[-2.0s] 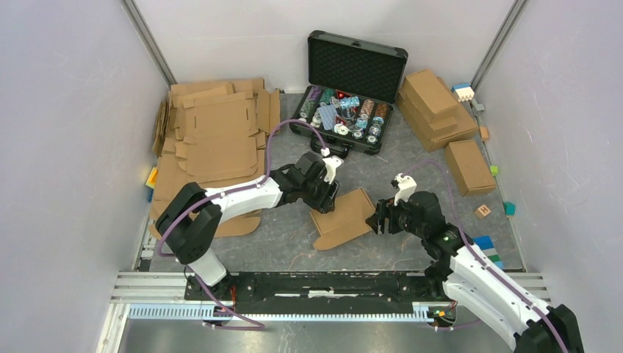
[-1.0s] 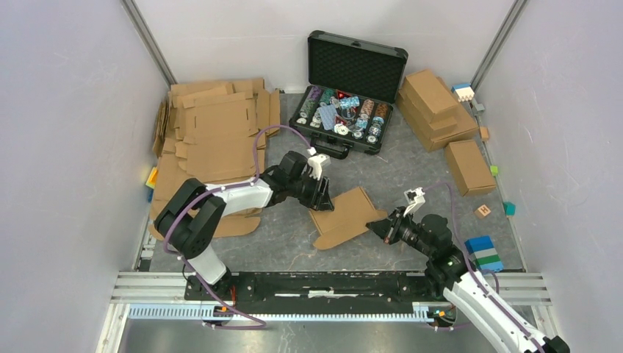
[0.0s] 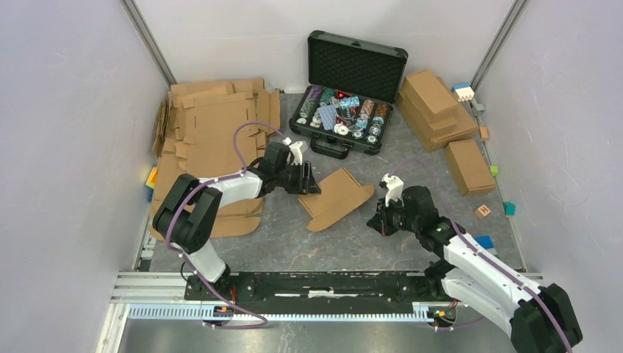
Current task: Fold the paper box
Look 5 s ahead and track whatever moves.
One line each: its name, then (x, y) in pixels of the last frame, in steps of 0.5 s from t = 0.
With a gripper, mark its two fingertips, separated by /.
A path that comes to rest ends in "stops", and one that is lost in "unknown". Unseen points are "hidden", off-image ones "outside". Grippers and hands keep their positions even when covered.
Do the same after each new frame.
brown cardboard box: (336, 199) (336, 198) (337, 198) (336, 196) (335, 195) (336, 196) (339, 200) (337, 201) (337, 201) (331, 207) (330, 211)
robot's left gripper: (309, 191)/(319, 191) (311, 192)/(320, 191) (313, 192)/(321, 192) (316, 193)/(323, 192) (317, 193)/(323, 193) (318, 193)/(324, 193) (313, 198)/(323, 198) (299, 191)/(308, 193) (298, 226)/(302, 227) (302, 225)/(307, 225) (290, 223)/(299, 223)
robot's right gripper: (367, 223)/(367, 223) (356, 224)/(356, 224) (348, 213)/(348, 213) (346, 205)/(346, 205) (341, 206)/(341, 206) (340, 204)/(340, 204) (354, 209)/(362, 205) (352, 184)/(365, 176) (352, 183)/(364, 180) (351, 196)/(357, 194) (350, 190)/(364, 184)

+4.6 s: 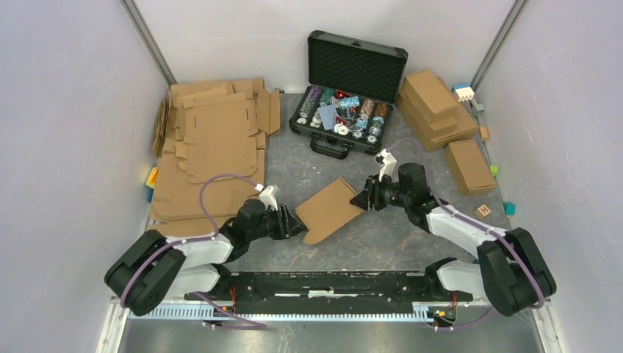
brown cardboard box: (330, 211) (331, 211) (332, 213) (336, 216) (342, 213) (341, 213) (340, 215) (340, 218) (339, 222) (339, 220) (339, 217)
robot's left gripper: (299, 227)/(306, 227) (287, 226)/(297, 226) (295, 231)/(307, 230) (304, 220)/(313, 218) (309, 197)/(315, 197) (303, 207)/(307, 208) (305, 206)/(312, 205) (298, 189)/(307, 186) (280, 198)/(282, 197) (294, 238)/(294, 238) (299, 241)/(299, 241)
robot's right gripper: (350, 201)/(357, 198) (349, 189)/(364, 183) (346, 193)/(354, 190) (354, 205)/(360, 203) (363, 199)/(382, 193) (354, 186)/(369, 180) (351, 184)/(360, 180) (353, 187)/(360, 185) (353, 189)/(359, 186) (342, 193)/(350, 187) (341, 197)/(347, 192)

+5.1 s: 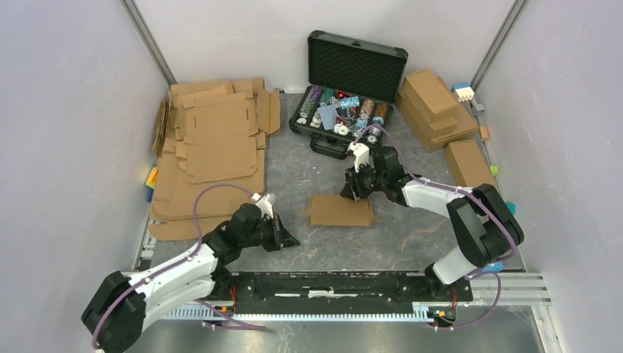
brown cardboard box: (342, 211) (338, 223) (342, 224) (342, 223) (335, 230) (333, 232) (333, 231) (336, 230) (340, 229) (343, 227) (350, 222)
robot's left gripper: (299, 243)/(299, 243) (308, 240)/(308, 240) (329, 217)/(329, 217) (326, 218)/(326, 218) (311, 236)/(311, 236) (311, 238)/(311, 238) (314, 240)/(314, 240) (324, 239)/(324, 239) (330, 233)/(330, 233) (333, 231)/(333, 231) (325, 231)/(325, 231)
robot's right gripper: (342, 193)/(347, 189) (344, 203)/(349, 198) (346, 204)/(352, 199) (359, 201)/(370, 195) (353, 217)/(364, 209) (347, 230)/(360, 218) (347, 230)/(354, 224) (352, 229)/(359, 225) (357, 223)/(365, 220) (363, 221)/(368, 219) (368, 218)/(372, 216)

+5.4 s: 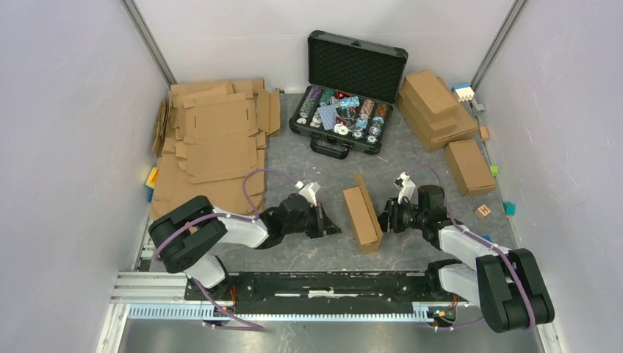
brown cardboard box: (363, 216) (356, 218) (355, 219) (355, 219) (355, 219) (355, 219) (355, 221) stops
robot's left gripper: (341, 231)/(341, 231) (354, 227)/(354, 227) (337, 234)/(337, 234) (314, 197)/(328, 200) (326, 158)/(340, 168) (324, 149)/(335, 156) (346, 159)/(354, 171) (345, 173)/(355, 183) (338, 176)/(348, 187) (336, 176)/(347, 189) (333, 178)/(344, 190)
robot's right gripper: (371, 223)/(376, 222) (366, 226)/(373, 223) (363, 222)/(373, 217) (373, 203)/(395, 194) (363, 203)/(382, 190) (367, 195)/(387, 183) (355, 223)/(374, 208) (347, 238)/(367, 220) (350, 242)/(368, 225) stops

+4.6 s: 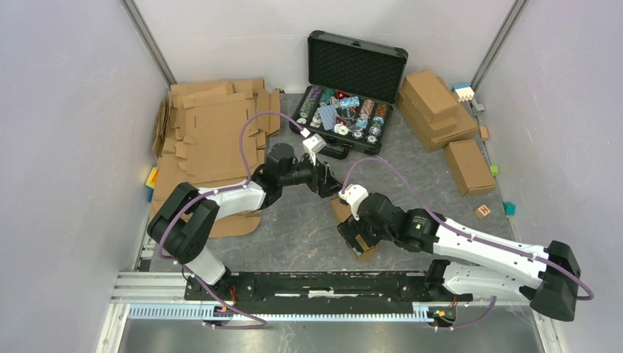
robot's left gripper: (335, 175)/(346, 187) (332, 178)/(344, 190) (336, 179)/(345, 190) (338, 189)/(341, 193) (333, 195)/(334, 196) (333, 197)/(333, 197) (331, 197)/(331, 197) (329, 196)/(329, 196) (331, 197)/(333, 199) stops
robot's right gripper: (348, 243)/(367, 222) (354, 241)/(368, 226) (356, 239)/(369, 225) (357, 239)/(369, 226) (355, 238)/(367, 226) (355, 237)/(367, 226) (356, 235)/(369, 223) (355, 235)/(376, 217) (355, 235)/(375, 216) (353, 231)/(373, 210) (352, 230)/(370, 208)

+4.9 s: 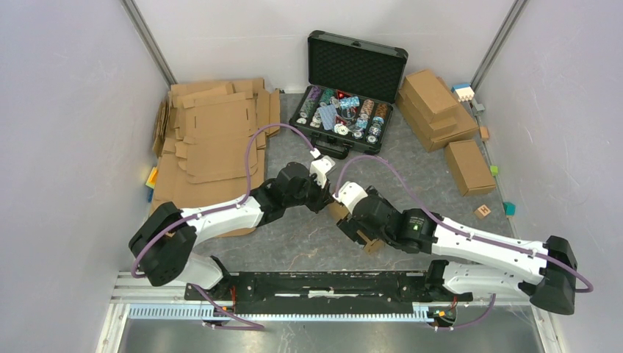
brown cardboard box: (355, 223) (351, 224) (351, 226) (352, 227) (352, 227) (352, 228) (352, 228) (354, 228) (354, 224) (345, 208) (336, 197)
robot's left gripper: (332, 198)/(334, 199) (333, 197)/(334, 199) (331, 196)/(337, 202) (331, 194)/(338, 200) (335, 195)/(340, 200) (337, 197)/(338, 198) (337, 198)/(337, 198) (336, 199)/(336, 199) (336, 201)/(336, 201) (319, 185)/(319, 185) (308, 179)/(308, 179)
robot's right gripper: (354, 230)/(372, 208) (350, 232)/(362, 216) (353, 230)/(362, 218) (352, 232)/(364, 217) (347, 239)/(366, 216) (351, 236)/(362, 223) (352, 235)/(363, 222) (350, 234)/(369, 215) (358, 234)/(376, 217) (344, 215)/(364, 197) (339, 199)/(361, 180)

